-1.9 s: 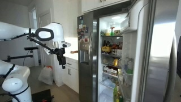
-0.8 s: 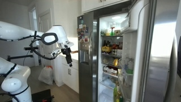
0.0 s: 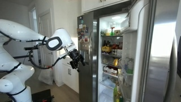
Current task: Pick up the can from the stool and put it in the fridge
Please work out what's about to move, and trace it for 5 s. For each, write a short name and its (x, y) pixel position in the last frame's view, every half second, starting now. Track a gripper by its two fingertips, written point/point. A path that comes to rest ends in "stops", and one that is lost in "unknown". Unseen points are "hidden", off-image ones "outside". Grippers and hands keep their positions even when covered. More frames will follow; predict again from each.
gripper: (80, 71)/(84, 66) (83, 78)/(90, 71) (87, 88)/(97, 81) outside/(102, 93) outside outside outside outside outside outside outside

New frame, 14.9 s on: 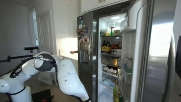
red and silver can: hidden hidden hidden hidden (113, 100) (112, 85) (112, 71) (113, 61) (115, 56) (117, 54) (117, 54)
gripper: outside outside outside outside outside/(114, 100) (112, 88)/(112, 81) (110, 70)/(109, 65) (112, 61)/(110, 56) (115, 55)/(114, 52) (117, 53)/(115, 50) (117, 53)/(115, 50)

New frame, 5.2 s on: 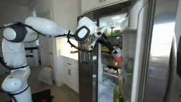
red and silver can: (117, 54) (119, 56) (121, 57) (126, 58) (129, 60) (131, 62) (131, 65) (131, 66) (130, 68) (130, 71) (129, 71)
gripper: (117, 53)/(115, 50) (118, 56)/(116, 54) (121, 54)/(119, 52) (125, 55)/(123, 53) (130, 57)/(127, 55) (132, 59)/(129, 58) (133, 62)/(129, 61) (133, 64)/(130, 62) (132, 65)/(129, 64) (131, 68)/(128, 66) (131, 69)/(129, 67)

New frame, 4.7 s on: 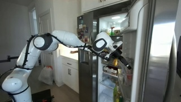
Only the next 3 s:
gripper: (131, 69)/(128, 67) (131, 68)/(129, 66) (133, 65)/(130, 64) (134, 59)/(132, 57) (134, 51)/(131, 50) (125, 48)/(121, 47) (118, 47)/(115, 46)

